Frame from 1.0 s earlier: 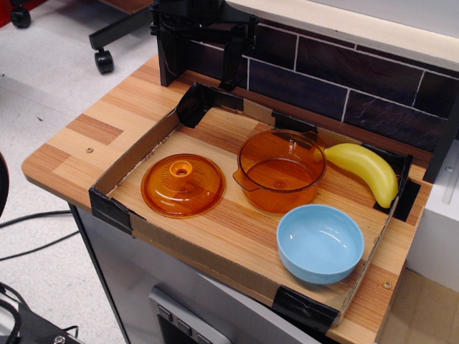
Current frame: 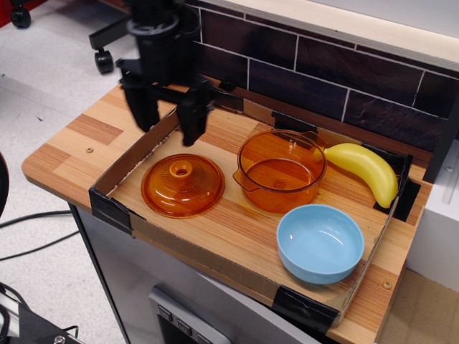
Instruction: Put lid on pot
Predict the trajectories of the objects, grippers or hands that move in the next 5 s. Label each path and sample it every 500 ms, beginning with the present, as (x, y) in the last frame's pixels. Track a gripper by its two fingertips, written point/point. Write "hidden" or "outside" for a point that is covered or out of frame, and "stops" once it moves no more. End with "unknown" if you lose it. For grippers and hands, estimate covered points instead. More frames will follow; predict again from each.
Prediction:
orange transparent lid: (183, 185) (183, 185) (183, 185) (181, 185) (171, 186) (171, 151) (224, 138) (258, 147) (282, 154) stops
black robot gripper: (147, 128)/(190, 143) (141, 148)/(181, 163) (149, 158)/(189, 174) (159, 168)/(188, 182) (155, 171)/(174, 180) (155, 138)/(178, 147) (211, 125)/(237, 133) (244, 136)/(270, 144) (265, 143)/(291, 151) (251, 144)/(292, 157) (229, 133)/(280, 147)

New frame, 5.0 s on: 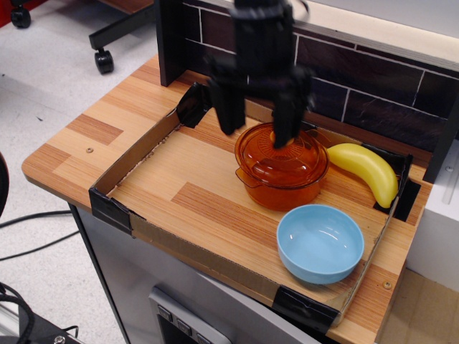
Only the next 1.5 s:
black robot gripper: (229, 133)/(280, 147) (164, 82)/(218, 94) (128, 87)/(172, 100) (128, 87)/(172, 100)

